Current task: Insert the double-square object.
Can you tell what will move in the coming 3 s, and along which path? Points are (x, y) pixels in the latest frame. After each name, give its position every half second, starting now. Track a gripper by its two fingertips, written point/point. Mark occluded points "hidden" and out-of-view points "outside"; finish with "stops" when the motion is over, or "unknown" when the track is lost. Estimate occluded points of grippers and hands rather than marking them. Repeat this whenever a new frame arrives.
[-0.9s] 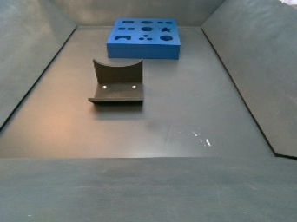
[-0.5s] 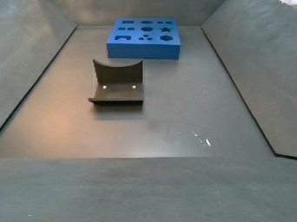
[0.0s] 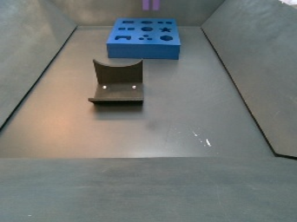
purple double-square peg: (151, 4) (143, 4) (136, 7) (131, 10) (127, 12) (126, 15) (126, 22)
robot gripper: outside outside outside (121, 2)/(140, 4) (117, 7)/(136, 9) (116, 14)/(135, 16) (116, 26)/(135, 27)

